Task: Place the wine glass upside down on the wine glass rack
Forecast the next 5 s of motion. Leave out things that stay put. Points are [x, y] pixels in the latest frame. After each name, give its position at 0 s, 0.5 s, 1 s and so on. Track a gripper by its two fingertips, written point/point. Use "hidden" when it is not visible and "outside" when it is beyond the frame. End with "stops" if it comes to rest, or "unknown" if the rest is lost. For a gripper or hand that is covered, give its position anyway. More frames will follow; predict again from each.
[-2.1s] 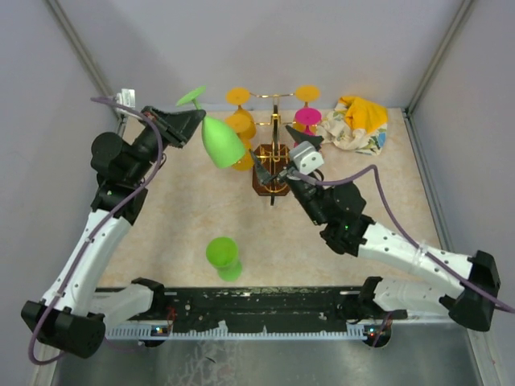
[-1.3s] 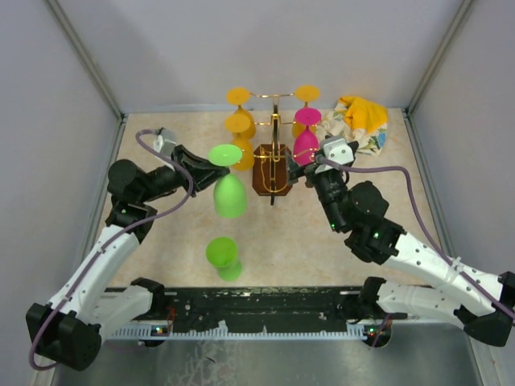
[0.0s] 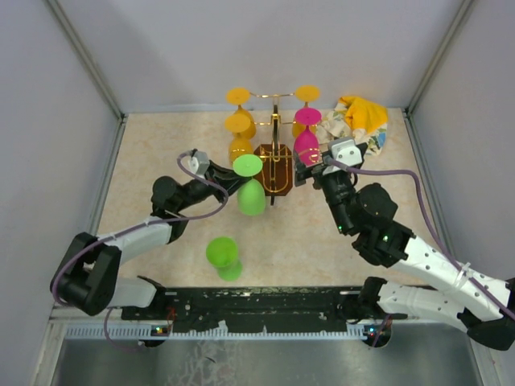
green plastic wine glass: [250, 186] [250, 181] [241, 175] [230, 175] [231, 177] stops
robot's left gripper: [250, 175]/[251, 175] [251, 170]/[251, 170] [244, 161]/[244, 161] [230, 162]/[231, 162] [232, 166]/[232, 166] [229, 169]/[229, 169] [222, 165]/[236, 180] [195, 156]/[215, 168] [190, 128]/[211, 132] [190, 135]/[211, 135] [188, 137]/[208, 136]
robot's right gripper: [295, 150]/[335, 137] [294, 151]/[333, 138] [294, 151]/[333, 138] [294, 152]/[333, 139] [296, 154]/[335, 140] [296, 154]/[334, 140] [289, 155]/[327, 140] [280, 158]/[315, 142] [253, 215]/[272, 202] [236, 242]/[250, 231] [231, 245]/[242, 237]

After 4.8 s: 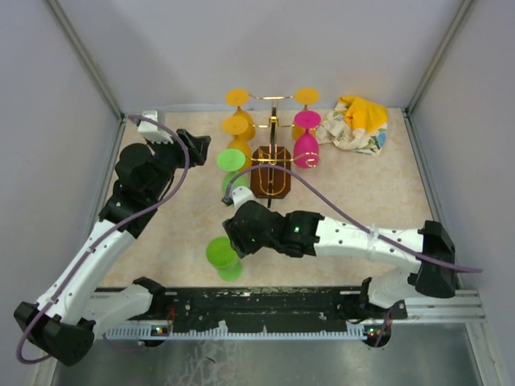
green plastic wine glass: [224, 258] [226, 257] [244, 242] [262, 193] [248, 149] [236, 138] [221, 148] [219, 147] [220, 145] [220, 146] [222, 152]
robot's left gripper: [188, 137]/[208, 136] [186, 138]/[207, 137] [186, 134]/[207, 130] [176, 136]/[194, 123] [188, 140]/[192, 121] [207, 137]/[208, 119] [212, 134]/[212, 120] [214, 132]/[215, 123] [216, 125]/[216, 124] [211, 123]/[211, 122] [215, 122]/[216, 122]
robot's right gripper: [232, 245]/[244, 236] [235, 243]/[240, 240] [258, 226]/[259, 226] [292, 179]/[292, 179] [269, 144]/[270, 143] [261, 139]/[262, 139] [239, 149]/[240, 149] [237, 150]/[238, 149] [239, 151]/[240, 151] [240, 163]/[250, 156] [292, 157]/[315, 148]

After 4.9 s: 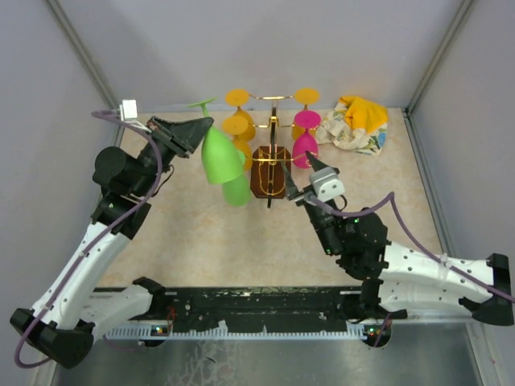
green plastic wine glass: [219, 147] [245, 189] [265, 195] [283, 192] [294, 186] [299, 182] [303, 178] [309, 178] [318, 178] [315, 184] [313, 181]
robot's left gripper: [211, 118]/[211, 118] [249, 175]/[249, 176] [283, 186]/[284, 187] [294, 177]/[296, 178] [298, 175]/[298, 176] [302, 170]/[303, 170] [306, 165]/[307, 166] [314, 166]/[315, 166] [323, 167]/[324, 168] [321, 174]/[322, 175] [308, 174]/[318, 182]
robot's right gripper: [284, 160]/[305, 150] [317, 148]/[345, 145] [318, 156]/[357, 152] [327, 156]/[370, 153] [332, 156]/[376, 153] [337, 155]/[381, 153] stops

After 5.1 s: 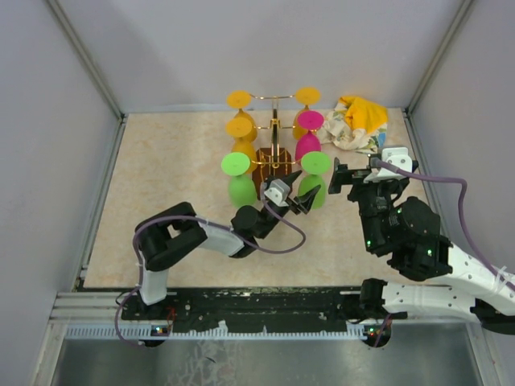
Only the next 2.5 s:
robot's left gripper: [304, 172]/[321, 186] [290, 178]/[310, 197] [308, 172]/[325, 201] [314, 150]/[331, 182] [243, 77]/[266, 96] [196, 89]/[222, 92]
robot's right gripper: [337, 157]/[380, 155] [330, 158]/[374, 154] [305, 149]/[345, 140] [339, 91]/[382, 87] [362, 103]/[399, 103] [375, 120]/[410, 124]

